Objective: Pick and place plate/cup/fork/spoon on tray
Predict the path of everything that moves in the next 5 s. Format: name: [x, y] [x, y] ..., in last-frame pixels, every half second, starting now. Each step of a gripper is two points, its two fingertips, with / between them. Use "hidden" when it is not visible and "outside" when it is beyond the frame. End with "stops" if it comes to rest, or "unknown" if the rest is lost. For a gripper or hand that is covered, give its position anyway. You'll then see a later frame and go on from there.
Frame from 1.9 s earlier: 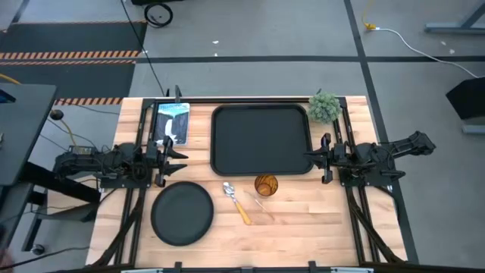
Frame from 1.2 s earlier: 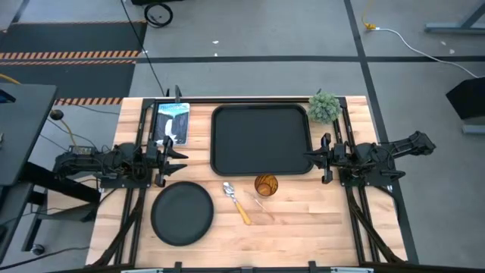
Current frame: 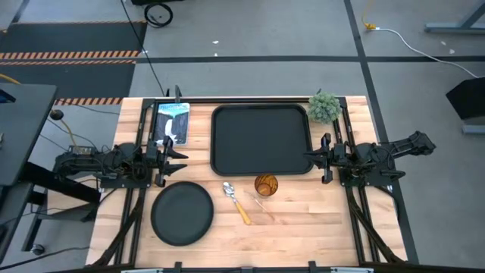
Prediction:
left gripper: [188, 157]/[187, 165] [188, 157]/[187, 165] [188, 157]/[187, 165] [187, 156]/[186, 164] [184, 148]/[184, 156] [189, 145]/[189, 153] [205, 147]/[204, 156] [221, 148]/[220, 157] [236, 148]/[234, 156] [251, 150]/[249, 158] [261, 163]/[256, 173]

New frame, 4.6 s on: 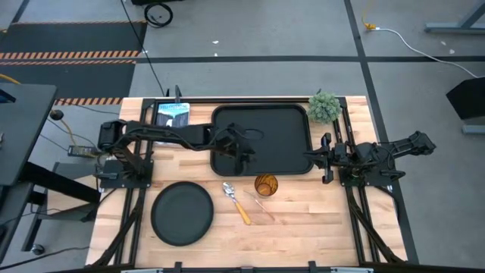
amber cup: [266, 185] [266, 185] [266, 185] [266, 185] [265, 184] [266, 183] [275, 162] [284, 140] [284, 124] [279, 117] [281, 119]
left gripper: [254, 152]/[251, 160] [263, 165]/[257, 176] [266, 174]/[257, 184] [265, 177]/[257, 186] [262, 180]/[257, 186] [262, 178]/[258, 184] [271, 157]/[267, 163] [279, 134]/[276, 139] [280, 118]/[276, 123] [275, 111]/[271, 117] [277, 114]/[274, 119]

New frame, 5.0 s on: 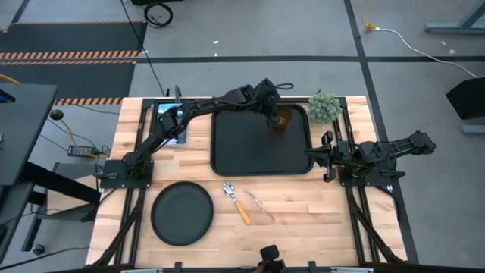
amber cup: [281, 119] [282, 118] [281, 118] [282, 117] [285, 116] [288, 115] [291, 113] stops
left gripper: [277, 114]/[274, 119] [279, 111]/[273, 120] [274, 112]/[267, 122] [273, 113]/[266, 124] [278, 116]/[273, 126] [282, 117]/[277, 126] [284, 117]/[279, 126] [283, 118]/[279, 127] [279, 126]/[274, 135] [259, 162]/[253, 171] [214, 177]/[209, 187]

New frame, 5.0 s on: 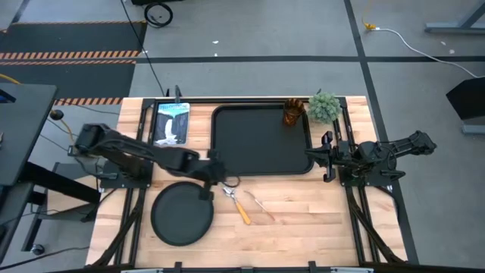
round black plate: [182, 213] [182, 213] [182, 213] [182, 213] [182, 212] [185, 213] [213, 189] [241, 165] [269, 141] [268, 139] [268, 137]
left gripper: [214, 177]/[209, 187] [189, 173]/[186, 185] [184, 174]/[182, 187] [183, 177]/[181, 190] [183, 182]/[182, 188] [183, 183]/[183, 187] [204, 162]/[204, 166] [225, 141]/[226, 145] [246, 120]/[248, 124] stops

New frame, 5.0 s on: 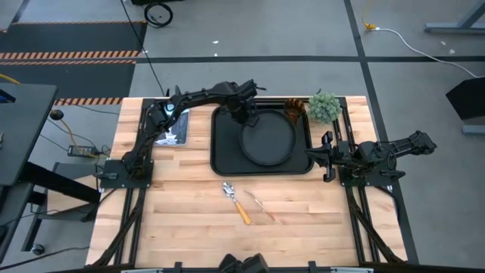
round black plate: [268, 137] [270, 139] [271, 141] [271, 141] [273, 142] [279, 145] stops
left gripper: [248, 118]/[249, 122] [248, 117]/[248, 125] [246, 119]/[242, 128] [246, 123]/[241, 133] [247, 129]/[244, 138] [253, 135]/[249, 143] [254, 140]/[251, 149] [255, 153]/[254, 161] [263, 182]/[260, 191] [264, 197]/[257, 206] [263, 201]/[253, 210]

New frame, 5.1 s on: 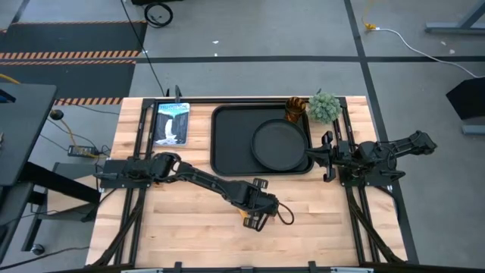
orange-handled fork: [259, 206] [259, 206] [259, 205] [254, 192] [244, 162] [238, 147] [236, 143] [236, 146] [240, 149] stops
left gripper: [262, 202]/[252, 210] [261, 204]/[254, 210] [260, 203]/[255, 207] [255, 191]/[251, 194] [245, 161]/[241, 163] [240, 146]/[237, 147] [238, 142]/[234, 143] [239, 144]/[235, 145] [242, 146]/[236, 148] stops

